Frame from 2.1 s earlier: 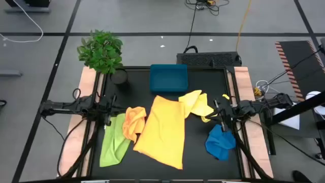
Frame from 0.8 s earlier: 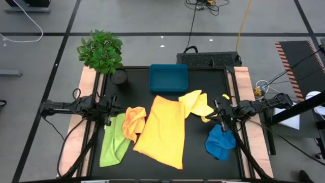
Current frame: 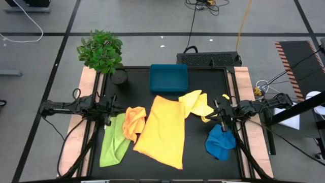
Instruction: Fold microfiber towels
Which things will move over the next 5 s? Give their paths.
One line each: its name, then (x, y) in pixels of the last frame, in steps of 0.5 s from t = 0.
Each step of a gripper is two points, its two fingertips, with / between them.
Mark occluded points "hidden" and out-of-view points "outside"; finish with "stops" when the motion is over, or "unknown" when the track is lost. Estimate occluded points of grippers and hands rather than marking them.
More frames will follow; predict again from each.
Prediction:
left gripper: (126, 109)/(126, 108) (126, 109)/(126, 108) (126, 109)/(126, 108) (126, 109)/(126, 108) (126, 109)/(126, 108) (126, 109)/(126, 108) (126, 109)/(126, 108) (123, 107)/(123, 106) (123, 104)/(123, 102) (135, 105)/(135, 101) (147, 107)/(148, 101)

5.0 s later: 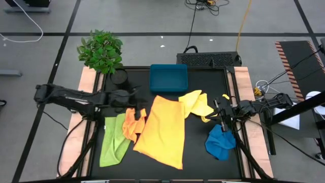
large orange microfiber towel: (164, 132) (164, 132) (164, 132) (164, 132) (164, 132) (163, 134) (163, 138) stops
left gripper: (147, 107)/(148, 101) (152, 104)/(151, 98) (156, 102)/(155, 96) (157, 100)/(157, 96) (160, 101)/(160, 99) (161, 110)/(161, 108) (154, 123)/(154, 121) (152, 127)/(152, 126) (152, 130)/(152, 128) (152, 132)/(152, 131) (152, 133)/(152, 132)
right gripper: (205, 117)/(205, 118) (205, 117)/(205, 118) (205, 117)/(205, 118) (205, 117)/(205, 118) (205, 117)/(205, 118) (206, 116)/(206, 117) (208, 113)/(209, 115) (201, 112)/(201, 115) (191, 112)/(191, 116) (181, 111)/(181, 116) (173, 110)/(173, 115)

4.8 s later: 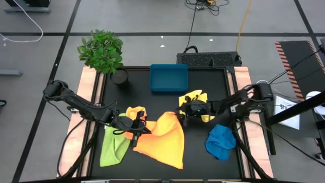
large orange microfiber towel: (162, 140) (163, 140) (163, 139) (166, 138) (168, 138) (168, 140) (167, 136) (165, 132) (170, 138) (169, 140) (170, 129)
left gripper: (152, 133)/(152, 132) (152, 133)/(152, 132) (151, 133)/(151, 132) (153, 130)/(153, 128) (150, 132)/(150, 131) (141, 135)/(141, 133) (137, 132)/(137, 131) (138, 121)/(138, 119) (138, 139)/(138, 138) (140, 126)/(140, 125) (147, 109)/(147, 108)
right gripper: (175, 109)/(175, 115) (171, 110)/(171, 116) (171, 112)/(171, 113) (177, 116)/(177, 117) (186, 123)/(185, 125) (196, 131)/(195, 133) (201, 137)/(200, 139) (198, 129)/(197, 131) (202, 138)/(202, 140) (200, 128)/(199, 130) (192, 110)/(192, 111)

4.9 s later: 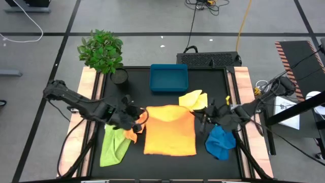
large orange microfiber towel: (170, 130) (171, 126) (171, 132) (171, 135) (171, 136) (171, 137) stops
left gripper: (146, 110)/(146, 109) (149, 104)/(149, 103) (150, 118)/(150, 116) (149, 126)/(149, 124) (146, 133)/(146, 132) (147, 139)/(147, 137) (147, 144)/(147, 141) (146, 148)/(148, 144) (147, 145)/(149, 140) (148, 140)/(150, 135) (150, 136)/(151, 130)
right gripper: (191, 111)/(191, 112) (194, 105)/(194, 107) (194, 117)/(194, 118) (194, 128)/(194, 129) (192, 137)/(192, 139) (192, 142)/(192, 144) (194, 144)/(194, 148) (197, 147)/(196, 151) (194, 142)/(194, 147) (191, 136)/(191, 141) (188, 131)/(189, 136)

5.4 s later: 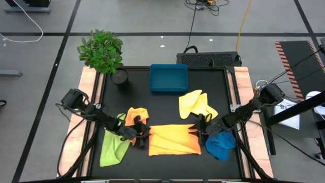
left gripper: (151, 134)/(151, 128) (151, 134)/(151, 127) (152, 134)/(152, 128) (152, 141)/(152, 135) (151, 148)/(152, 143) (151, 155)/(152, 150) (155, 152)/(157, 146) (160, 141)/(160, 135) (163, 137)/(163, 130) (166, 136)/(166, 130) (172, 128)/(172, 120)
right gripper: (188, 128)/(188, 133) (188, 125)/(188, 130) (188, 125)/(188, 130) (188, 125)/(188, 130) (188, 125)/(188, 130) (188, 125)/(188, 130) (187, 125)/(187, 130) (193, 125)/(194, 126) (195, 126)/(195, 128) (195, 127)/(195, 128) (192, 125)/(192, 126)

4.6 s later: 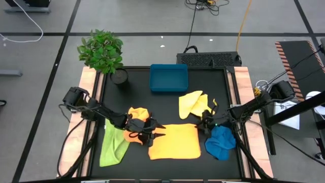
large orange microfiber towel: (174, 141) (174, 140) (173, 140) (173, 140) (173, 139) (172, 138) (171, 135) (170, 132) (169, 130) (171, 127) (174, 125)
left gripper: (166, 135)/(166, 128) (174, 126)/(173, 118) (182, 125)/(182, 119) (190, 125)/(191, 120) (192, 124)/(193, 122) (190, 122)/(190, 121) (187, 119)/(187, 118) (185, 116)/(185, 115) (182, 113)/(182, 111) (174, 114)/(174, 113) (167, 118)/(167, 116)
right gripper: (194, 127)/(194, 128) (191, 124)/(191, 125) (192, 124)/(192, 125) (192, 124)/(192, 125) (192, 123)/(192, 125) (192, 122)/(192, 126) (193, 121)/(193, 129) (194, 124)/(194, 130) (192, 127)/(192, 128) (189, 121)/(189, 122) (188, 118)/(188, 120)

